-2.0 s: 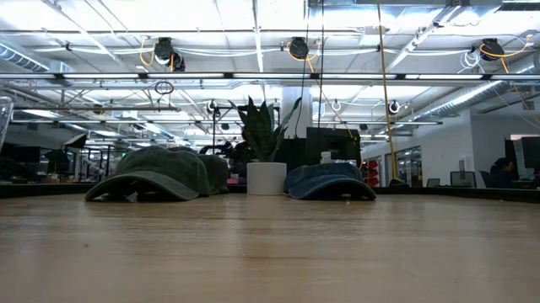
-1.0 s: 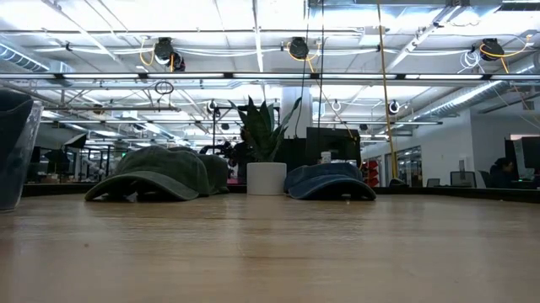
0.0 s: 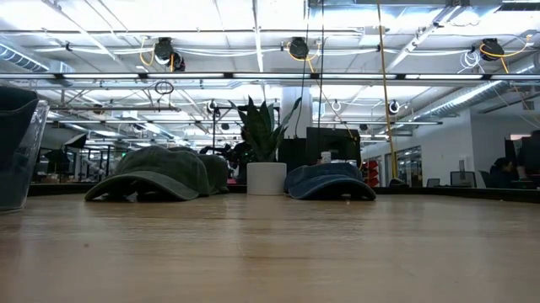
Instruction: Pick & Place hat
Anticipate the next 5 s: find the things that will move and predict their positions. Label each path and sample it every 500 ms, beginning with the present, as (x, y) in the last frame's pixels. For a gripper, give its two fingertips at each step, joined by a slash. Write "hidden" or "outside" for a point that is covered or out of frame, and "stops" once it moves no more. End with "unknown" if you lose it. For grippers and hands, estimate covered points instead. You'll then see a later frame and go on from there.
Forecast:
blue baseball cap: (329, 182) (329, 182) (329, 182) (329, 182) (329, 182) (328, 183) (338, 185) (348, 185) stops
robot's left gripper: outside outside (168, 28)/(175, 27) (239, 43)/(241, 39) (248, 61)/(250, 57) (252, 37)/(254, 34) stops
robot's right gripper: outside (311, 20)/(306, 24) (320, 101)/(321, 101) (332, 153)/(332, 151) (334, 165)/(336, 163) (328, 164)/(332, 161) (349, 188)/(351, 184) (347, 171)/(345, 171) (341, 169)/(340, 168) (348, 172)/(346, 171) (346, 171)/(345, 171)

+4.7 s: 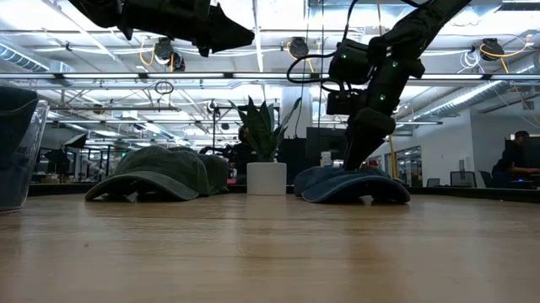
blue baseball cap: (350, 185) (349, 185) (349, 185) (350, 186) (348, 186) (348, 185) (347, 185) (344, 184) (339, 177) (331, 166) (324, 154)
robot's right gripper: (347, 171)/(345, 171) (346, 171)/(345, 171) (348, 172)/(348, 173) (350, 177)/(349, 176) (347, 175)/(346, 175) (347, 175)/(347, 175) (347, 175)/(347, 175) (343, 173)/(343, 173) (341, 172)/(341, 172) (334, 161)/(334, 161) (329, 128)/(329, 128)

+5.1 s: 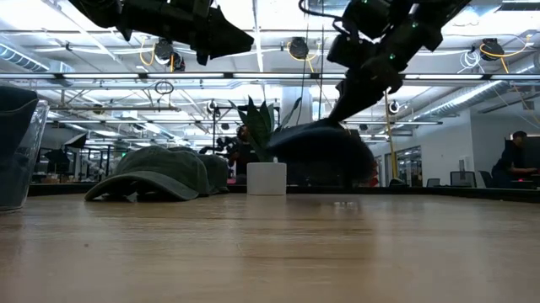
blue baseball cap: (322, 151) (322, 136) (321, 120) (340, 83) (351, 67) (343, 56) (362, 20) (361, 8) (357, 5) stops
robot's left gripper: (252, 45)/(254, 39) (251, 47)/(254, 40) (251, 51)/(253, 44) (250, 52)/(252, 45) (250, 53)/(252, 45) (250, 56)/(251, 50) (257, 9)/(253, 9) (281, 14)/(276, 18) outside outside outside
robot's right gripper: (328, 123)/(328, 123) (327, 114)/(327, 114) (329, 89)/(329, 89) (349, 53)/(349, 53) (359, 38)/(359, 38) (350, 35)/(350, 35) outside outside outside outside outside

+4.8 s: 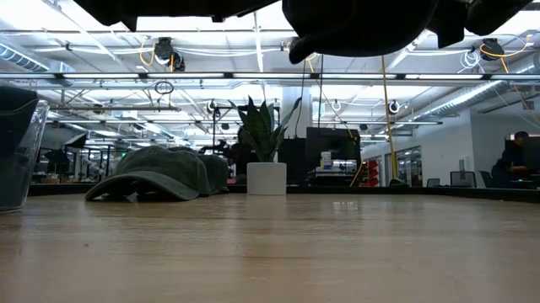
blue baseball cap: (358, 7) (351, 5) (344, 3) (328, 9) (297, 29) (267, 48) (227, 40) (189, 18) (184, 12) (187, 8) (225, 3)
robot's left gripper: outside outside outside outside outside (263, 10)/(263, 11) outside outside outside outside outside
robot's right gripper: outside outside outside outside outside (319, 14)/(313, 20) (309, 43)/(310, 50) outside/(308, 14) outside/(266, 7) outside outside/(253, 3)

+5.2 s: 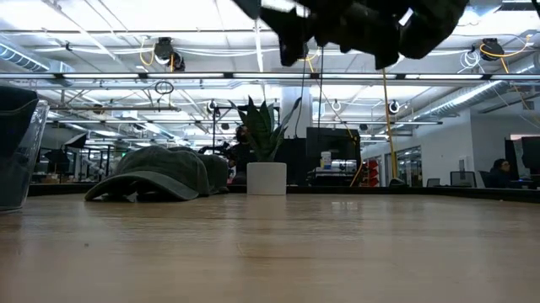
blue baseball cap: (240, 2) hidden hidden hidden hidden hidden hidden hidden (120, 2) (149, 1) (178, 1)
robot's right gripper: outside/(255, 4) outside outside outside outside outside outside outside outside outside outside

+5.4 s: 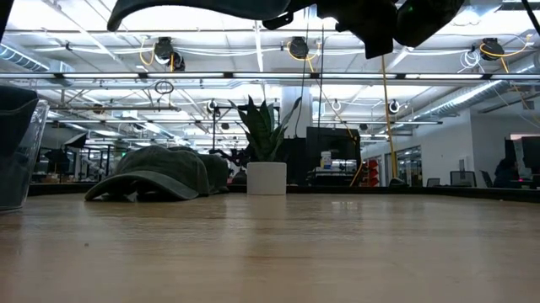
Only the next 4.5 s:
blue baseball cap: (201, 1) (201, 2) (204, 7) (220, 27) (186, 16) (115, 8) (69, 9) (7, 21) hidden hidden
robot's right gripper: outside outside outside outside outside outside outside/(291, 4) outside/(292, 5) outside/(295, 25) outside/(298, 30)

